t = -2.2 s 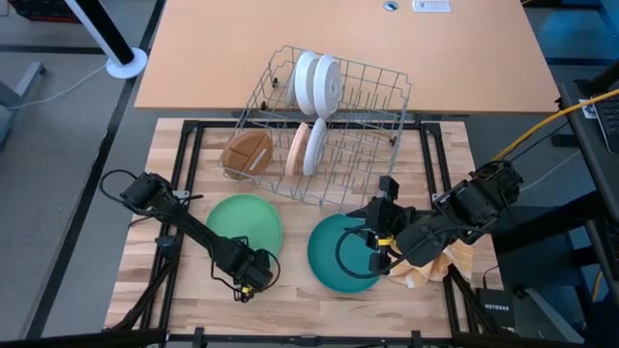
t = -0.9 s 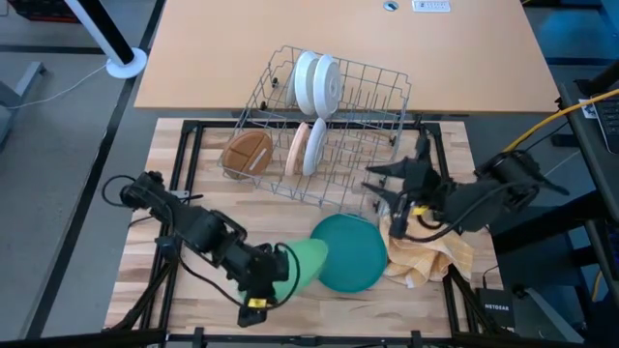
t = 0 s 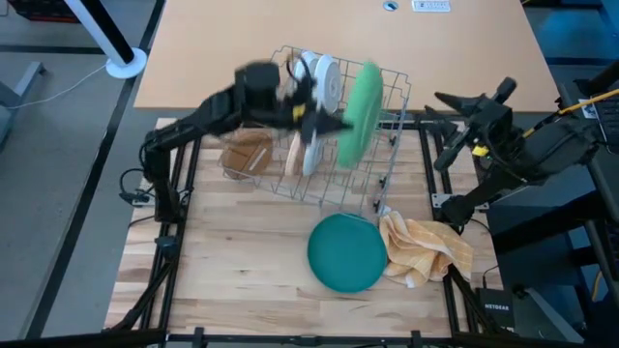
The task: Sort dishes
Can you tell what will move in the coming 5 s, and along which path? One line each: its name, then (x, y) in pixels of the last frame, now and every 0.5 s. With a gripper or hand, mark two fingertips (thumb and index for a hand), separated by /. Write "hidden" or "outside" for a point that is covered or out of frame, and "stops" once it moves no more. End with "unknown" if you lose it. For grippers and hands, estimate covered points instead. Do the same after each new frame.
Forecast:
light green plate: (360, 115) (365, 74) (361, 73) (357, 75) (357, 76) (358, 77) (360, 78) (359, 76) (358, 72) (356, 74) (355, 77)
robot's left gripper: (352, 130)/(352, 130) (362, 71)/(362, 71) (361, 68)/(361, 68) (356, 66)/(356, 66) (359, 68)/(359, 68) (358, 75)/(358, 75) (356, 69)/(356, 69) (355, 80)/(355, 80) (356, 73)/(356, 73) (352, 67)/(352, 67) (350, 77)/(350, 77)
robot's right gripper: (423, 107)/(433, 95) (444, 94)/(454, 82) (452, 90)/(462, 78) stops

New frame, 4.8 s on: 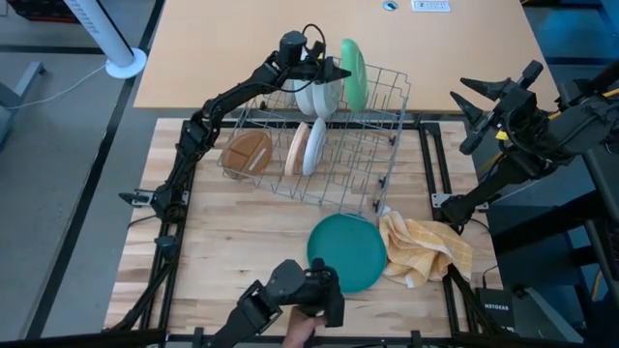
light green plate: (354, 75) (355, 80) (355, 86) (352, 88) (348, 87) (349, 88) (350, 80) (350, 81) (350, 82) (349, 86) (348, 89)
hand on the left: (326, 319)/(312, 303) (328, 324)/(315, 306) (333, 325)/(317, 306) (338, 319)/(319, 303) (342, 311)/(321, 298) (347, 313)/(325, 303) (350, 304)/(328, 297) (351, 307)/(328, 299) (352, 308)/(329, 300) outside outside
robot's left gripper: (350, 74)/(350, 74) (352, 81)/(352, 81) (351, 78)/(353, 77) (351, 67)/(354, 66) (348, 59)/(352, 56) (351, 59)/(354, 58) (344, 51)/(346, 50) (341, 50)/(345, 49) (342, 54)/(348, 54) (342, 47)/(349, 48) (375, 93)/(373, 99)
robot's right gripper: (450, 92)/(460, 80) (450, 92)/(460, 80) (446, 99)/(455, 87) (434, 111)/(443, 99) (424, 122)/(432, 110) (423, 123)/(431, 111) (424, 121)/(432, 110) stops

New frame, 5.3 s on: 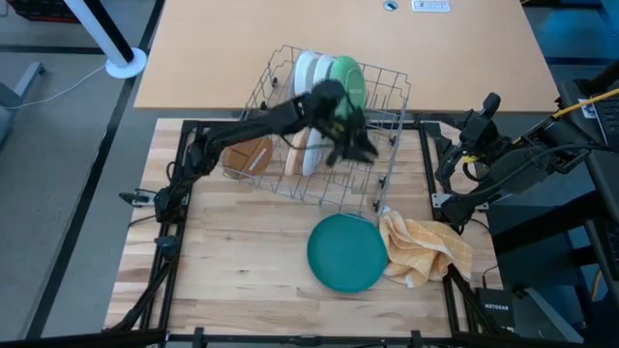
teal plate: (347, 252) (347, 252) (347, 252) (347, 252) (348, 250) (353, 252) (366, 267) (378, 283) (387, 238) (392, 152) (387, 123)
robot's left gripper: (378, 155)/(374, 162) (352, 225)/(346, 233) (321, 264)/(314, 271) (321, 273)/(313, 279) (325, 267)/(320, 274) (322, 271)/(322, 271) (321, 284)/(321, 284) (346, 324)/(346, 324) (390, 295)/(390, 295) (394, 178)/(394, 178) (375, 84)/(375, 84)
robot's right gripper: (422, 124)/(430, 113) (410, 155)/(414, 143) (382, 197)/(385, 186) (366, 231)/(368, 219) (366, 235)/(368, 223) (367, 233)/(369, 221) (378, 207)/(380, 195) (411, 178)/(412, 166) (447, 149)/(446, 139) (454, 147)/(452, 137) (442, 133)/(444, 121)

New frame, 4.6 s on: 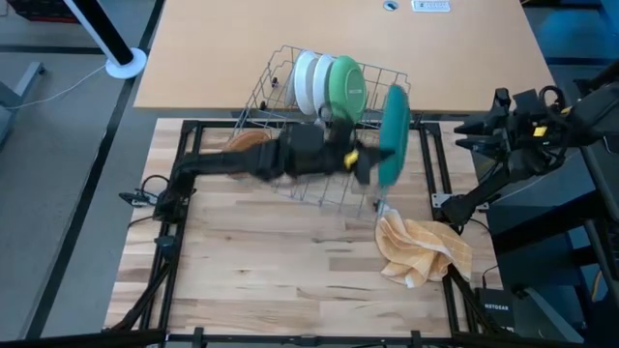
teal plate: (394, 135) (386, 119) (378, 104) (373, 82) (372, 83) (368, 84) (378, 77) (374, 86) (372, 83) (371, 83) (367, 97)
robot's left gripper: (392, 152)/(392, 152) (369, 74)/(369, 74) (370, 93)/(370, 93) (368, 70)/(368, 70) (371, 75)/(371, 75) (370, 77)/(370, 77) (374, 74)/(374, 74) (371, 80)/(371, 80) stops
robot's right gripper: (452, 145)/(450, 134) (440, 130)/(443, 119) (428, 130)/(434, 119) (435, 120)/(442, 109) stops

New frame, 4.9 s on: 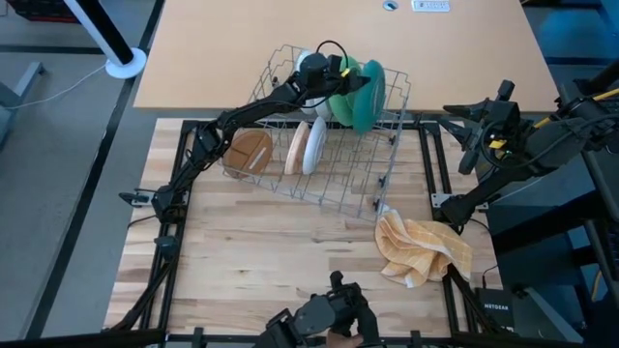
hand on the left: (362, 336)/(342, 319) (367, 326)/(344, 314) (368, 328)/(347, 316) (368, 327)/(347, 316) (368, 326)/(347, 315) (368, 324)/(346, 313) (360, 319)/(339, 308) (336, 319)/(318, 306) (289, 332)/(278, 315) outside outside
robot's left gripper: (368, 78)/(369, 78) (361, 69)/(364, 67) (361, 68)/(364, 67) (361, 67)/(364, 66) (361, 67)/(364, 66) (360, 63)/(362, 61) (361, 58)/(363, 57) (349, 34)/(352, 34) (315, 36)/(319, 39) (298, 63)/(302, 67) (299, 67)/(303, 71)
robot's right gripper: (436, 120)/(442, 108) (436, 120)/(442, 108) (432, 120)/(439, 109) (413, 119)/(421, 112) (381, 132)/(387, 125) (358, 135)/(361, 128) (343, 140)/(347, 133) (344, 134)/(347, 127) (335, 131)/(339, 124) (347, 116)/(351, 109) (355, 104)/(361, 98)

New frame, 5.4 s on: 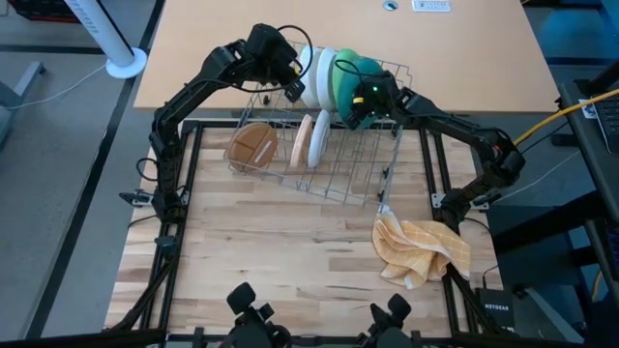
light green plate: (349, 83) (349, 83) (349, 83) (349, 83) (349, 83) (349, 84) (346, 86) (344, 89) (344, 91) (343, 95) (342, 97)
wire dish rack: (325, 124) (325, 124) (325, 124) (325, 124) (325, 124) (325, 124) (323, 127) (321, 130) (320, 132) (318, 137) (318, 138)
robot's left gripper: (297, 72)/(300, 75) (285, 126)/(287, 130) (288, 176)/(289, 182) (286, 183)/(286, 188) (290, 172)/(290, 177) (289, 181)/(289, 186) (286, 187)/(285, 190) (286, 189)/(285, 191) (288, 189)/(288, 190) (288, 198)/(288, 200) (288, 199)/(289, 209)
robot's right gripper: (351, 104)/(357, 98) (345, 106)/(351, 101) (348, 103)/(355, 98) (348, 104)/(355, 99) (349, 104)/(355, 99) (349, 103)/(356, 98) (357, 95)/(364, 90) (351, 85)/(358, 81) (351, 86)/(358, 82) (352, 93)/(360, 88) (358, 82)/(365, 78)

